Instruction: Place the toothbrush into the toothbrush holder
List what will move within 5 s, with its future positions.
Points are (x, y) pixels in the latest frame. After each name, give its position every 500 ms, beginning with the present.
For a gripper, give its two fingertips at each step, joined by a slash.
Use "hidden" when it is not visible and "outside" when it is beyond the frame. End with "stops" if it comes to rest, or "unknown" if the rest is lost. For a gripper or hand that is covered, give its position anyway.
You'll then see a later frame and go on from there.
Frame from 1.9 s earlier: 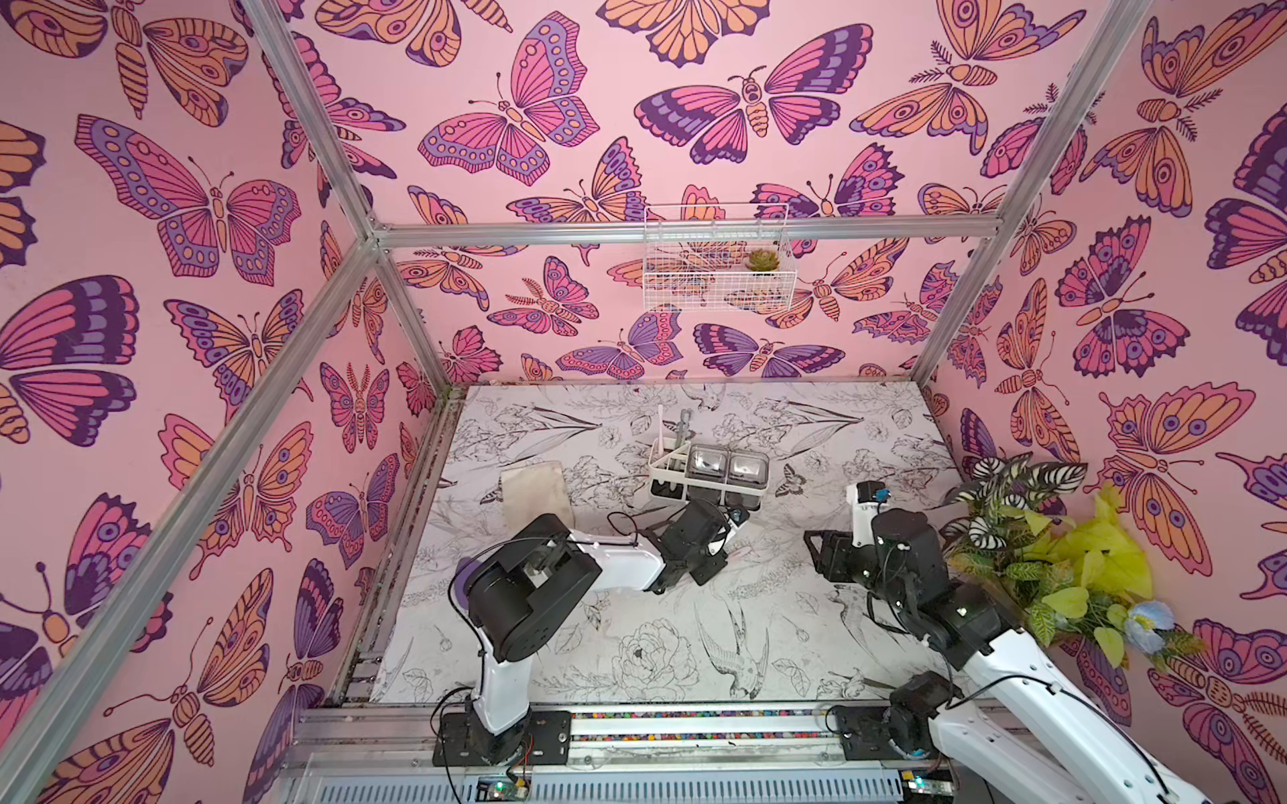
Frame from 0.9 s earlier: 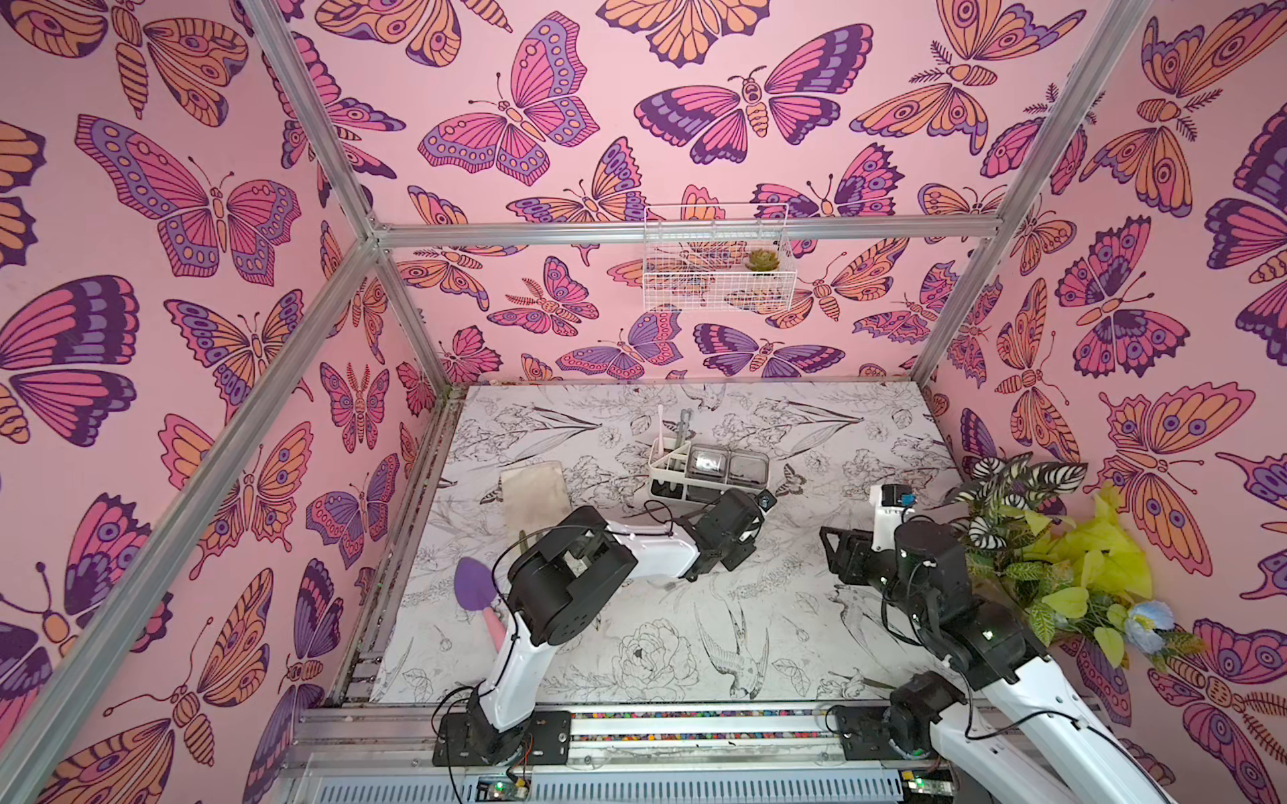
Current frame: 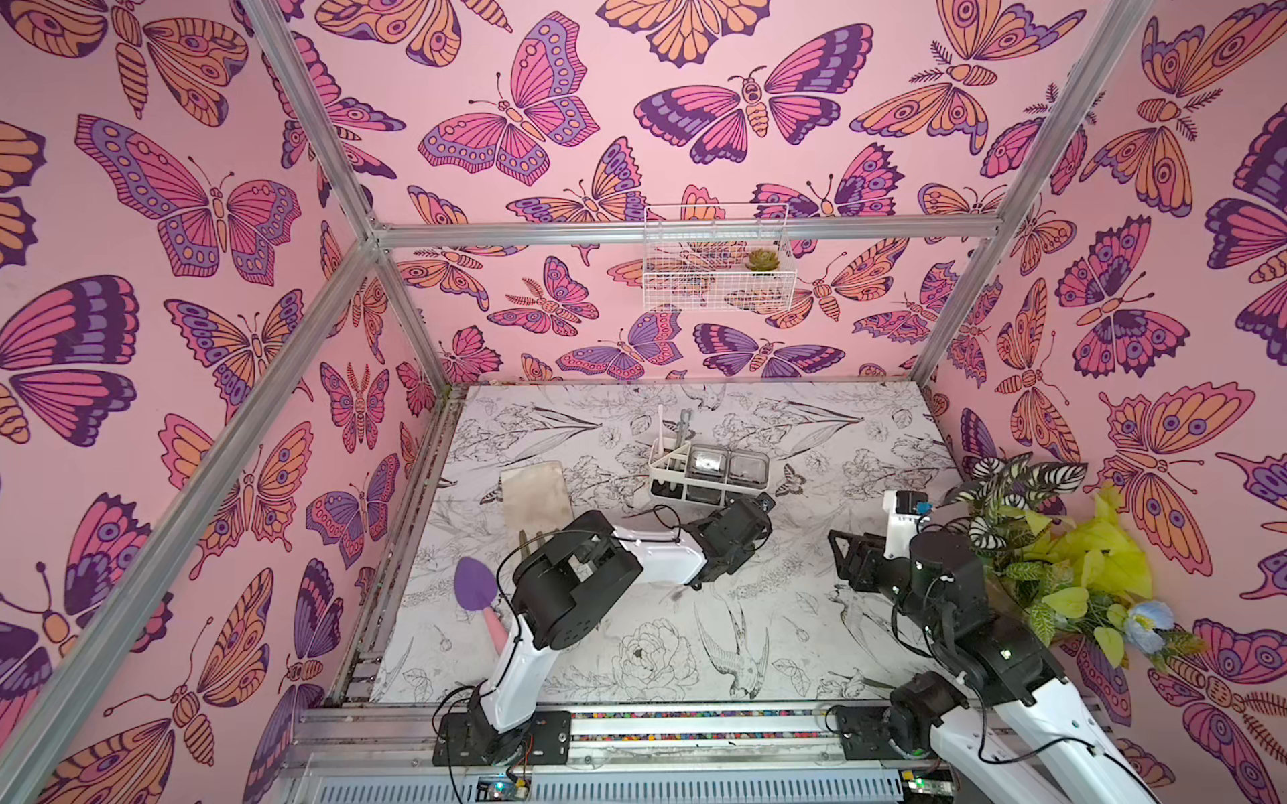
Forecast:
left gripper: (750, 551)/(736, 537) (747, 552)/(733, 538) (740, 556)/(726, 542) (727, 563)/(713, 549) (714, 569)/(700, 555) (705, 571)/(693, 558) (699, 570)/(691, 561) (696, 569)/(690, 563) (696, 567)/(690, 561) (699, 560)/(692, 554) (707, 540)/(701, 534)
right gripper: (829, 533)/(839, 573) (827, 534)/(837, 575) (822, 535)/(832, 573) (819, 535)/(831, 573) (822, 537)/(834, 577) (824, 540)/(838, 580) (824, 541)/(839, 582) (823, 541)/(837, 583) (818, 539)/(834, 581) (807, 536)/(827, 578) (779, 527)/(806, 568)

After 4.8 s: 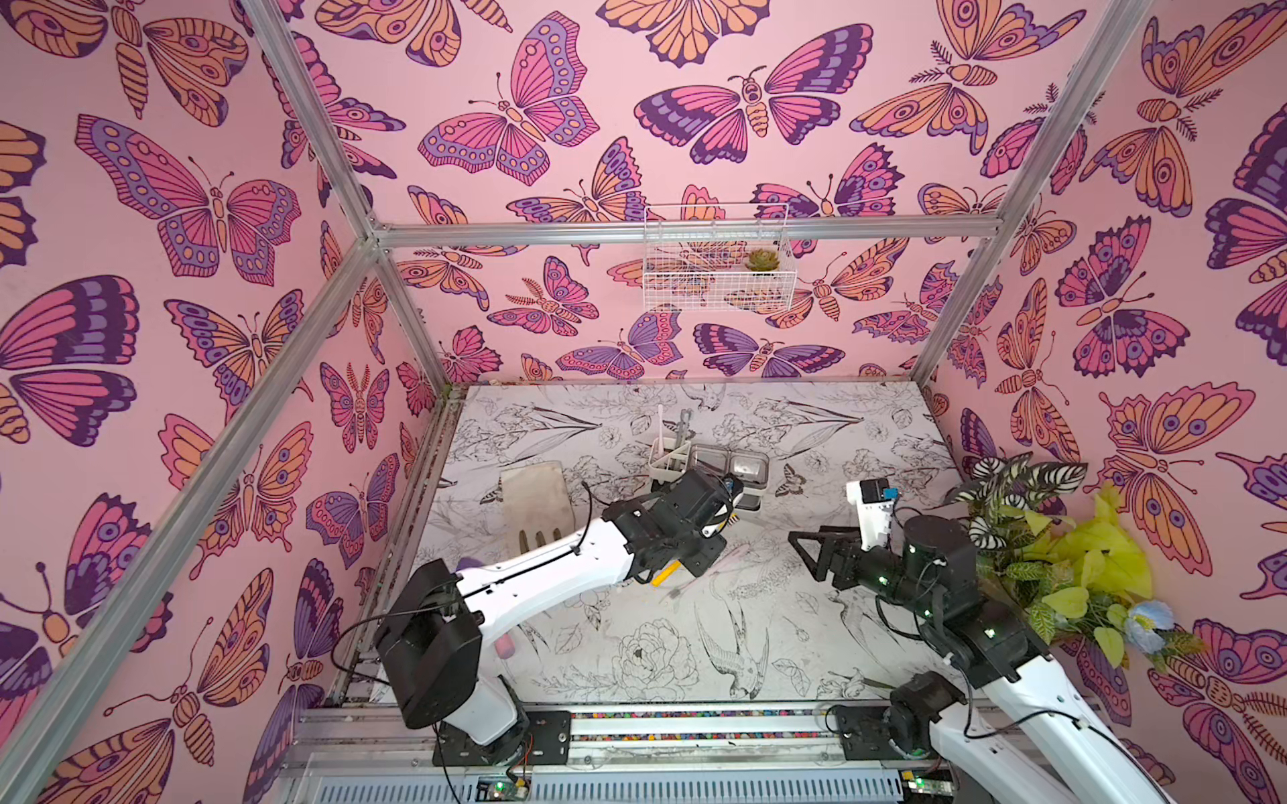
yellow toothbrush: (694, 551) (692, 539) (698, 528) (707, 523) (715, 523) (720, 520) (721, 517) (722, 513) (716, 494) (708, 472) (690, 447)
left gripper: (708, 545)/(702, 539) (706, 531)/(700, 525) (711, 520)/(705, 514) (719, 515)/(713, 509) (727, 515)/(721, 509) (732, 513)/(726, 506) (735, 514)/(724, 504) (738, 514)/(722, 501) (713, 530)/(696, 516) (683, 547)/(666, 533) (660, 555)/(640, 543)
right gripper: (788, 535)/(814, 577) (760, 511)/(789, 550) (741, 497)/(773, 534) (732, 491)/(762, 523) (734, 487)/(756, 514) (740, 484)/(752, 504) (742, 482)/(750, 497) (744, 481)/(748, 489) (732, 460)/(737, 469) (718, 436)/(724, 446) (692, 415)/(698, 426)

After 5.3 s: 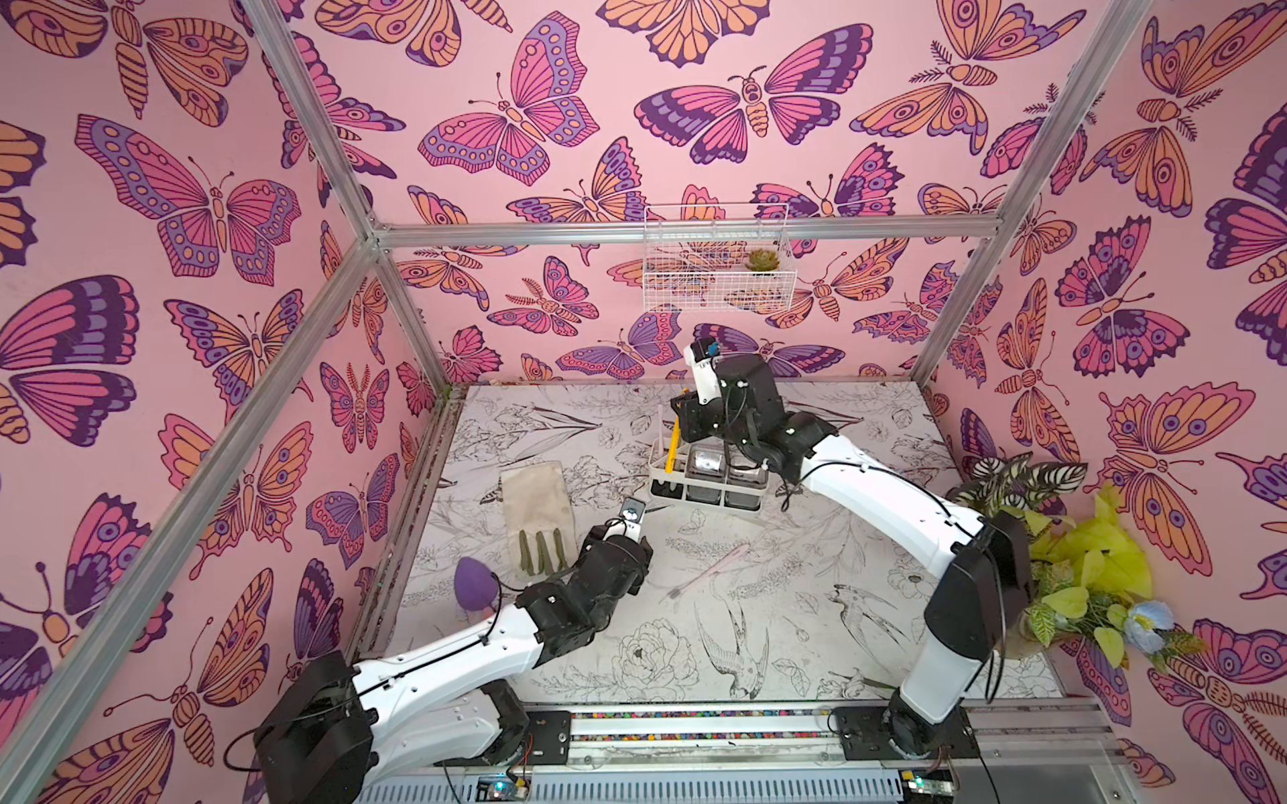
right gripper: (674, 406)/(680, 416) (662, 397)/(670, 405) (662, 402)/(670, 410) (662, 411)/(670, 418) (665, 425)/(671, 431) stops

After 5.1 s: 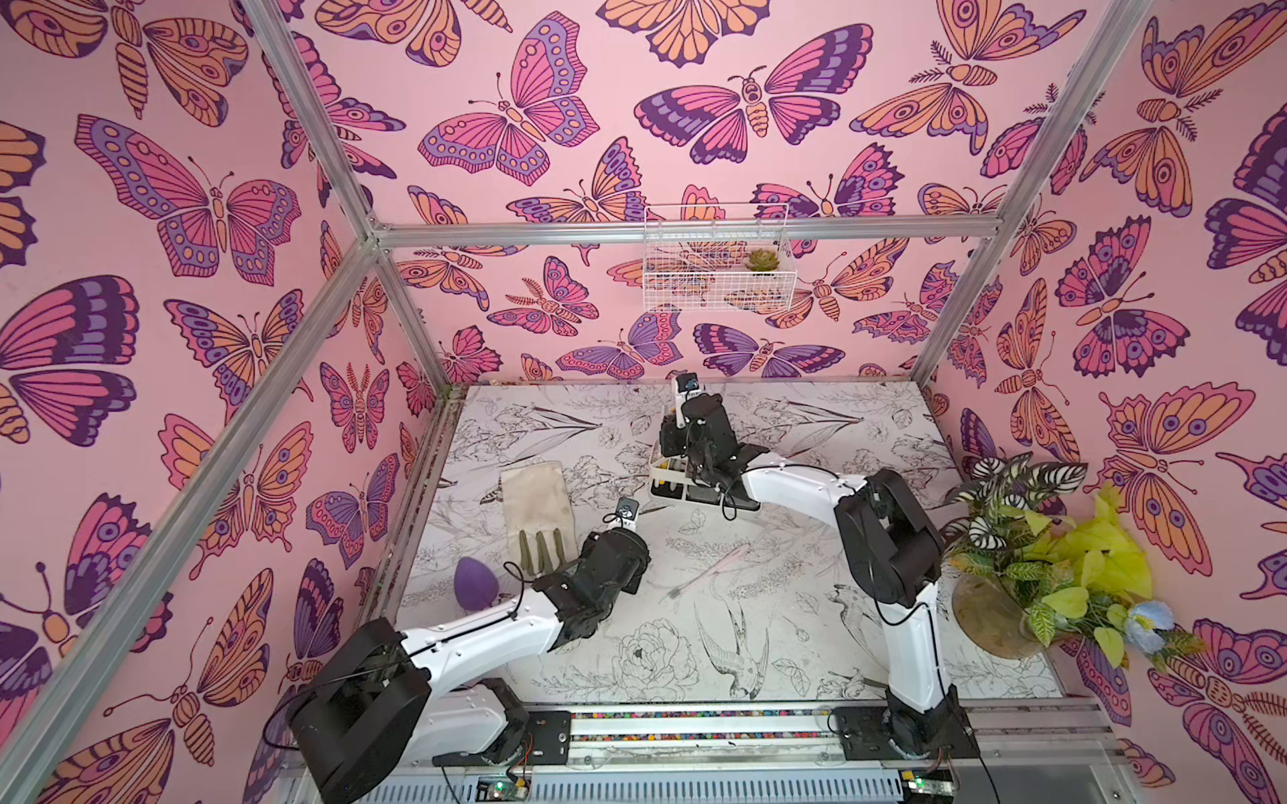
left gripper: (647, 557)/(623, 547) (650, 557)/(625, 547) (650, 557)/(626, 547) (652, 557)/(628, 547) (654, 559)/(630, 549) (655, 559)/(631, 549) (676, 575)/(655, 560) (702, 595)/(684, 575) (697, 598)/(680, 578) (696, 588)/(684, 573) (697, 581)/(690, 573)
right gripper: (662, 432)/(670, 438) (665, 436)/(673, 442) (668, 440)/(676, 446) (670, 440)/(683, 448) (676, 440)/(690, 449) (691, 440)/(707, 452) (735, 469)/(748, 492) (786, 505)/(796, 541) (790, 525)/(802, 561) (792, 532)/(806, 567) (791, 540)/(805, 575)

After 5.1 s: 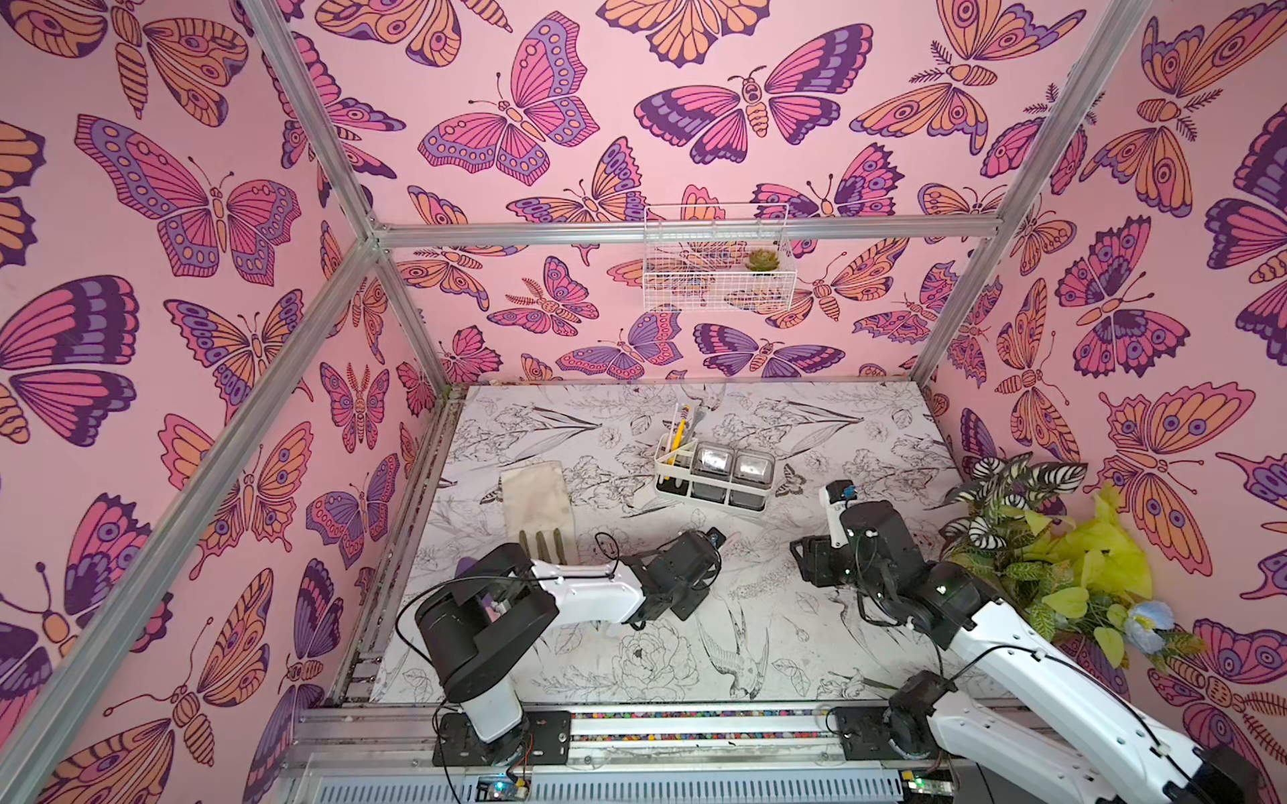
pink toothbrush: (708, 567) (706, 561) (710, 539) (714, 513) (714, 515) (710, 521) (711, 522) (711, 523) (712, 525) (705, 534) (701, 540)
left gripper: (698, 579)/(692, 573) (700, 573)/(694, 567) (700, 555)/(694, 549) (698, 529)/(696, 523) (696, 533)/(692, 527) (692, 539)/(688, 533) stops
right gripper: (790, 543)/(804, 577) (790, 539)/(804, 575) (774, 544)/(795, 584) (770, 529)/(742, 563) (762, 515)/(736, 553) (734, 523)/(712, 557) (719, 523)/(702, 553) (704, 523)/(692, 550) (690, 523)/(682, 547) (687, 531)/(682, 545) (688, 539)/(684, 545)

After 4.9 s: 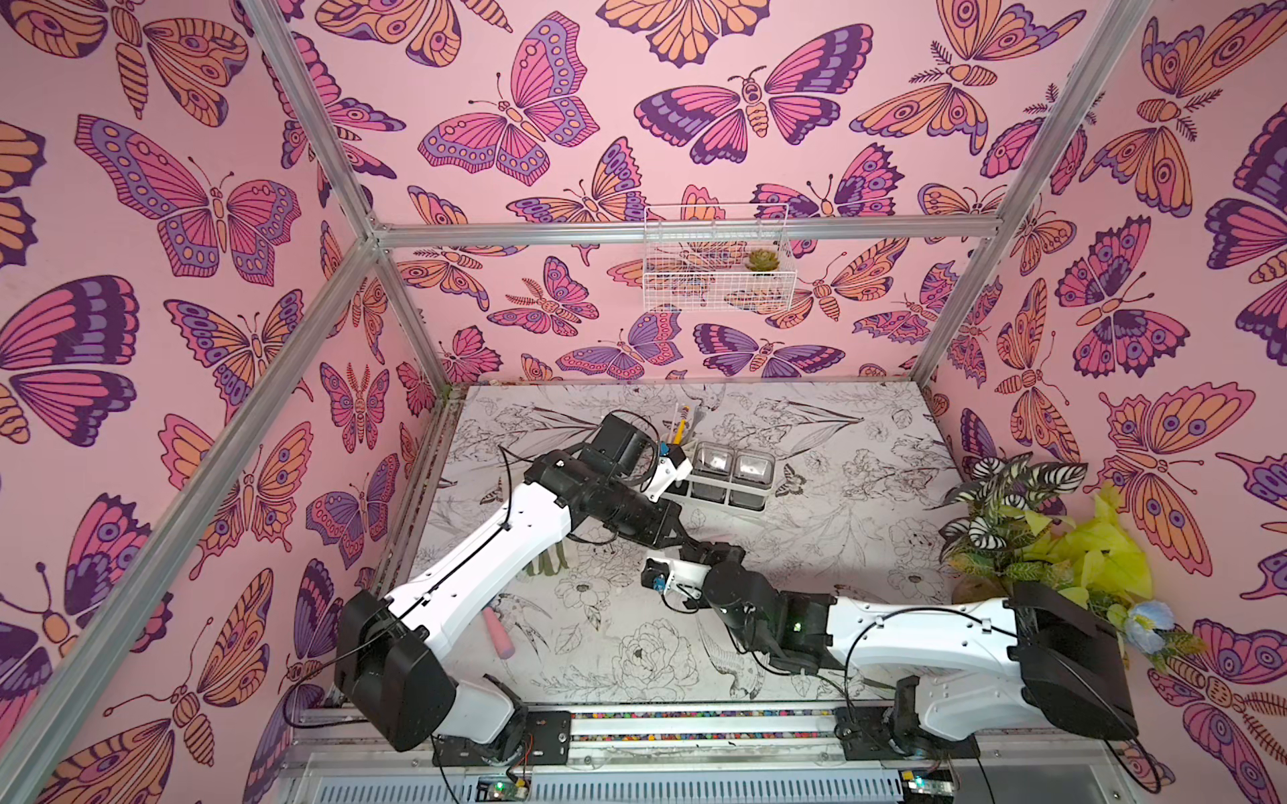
pink toothbrush: (700, 541) (708, 539) (737, 492) (766, 446) (732, 414) (704, 408) (694, 419) (688, 430) (690, 438) stops
left gripper: (688, 543)/(686, 535) (688, 537)/(692, 523) (660, 542)/(663, 523) (631, 547)/(633, 523) stops
right gripper: (686, 541)/(682, 547) (698, 533)/(694, 539) (731, 485)/(726, 491) (764, 438)/(758, 444) (724, 396)/(720, 404) (702, 384)/(708, 390) (689, 391)/(695, 397) (682, 403)/(688, 409) (684, 422)/(690, 428) (686, 426)/(694, 436) (686, 442)/(698, 460)

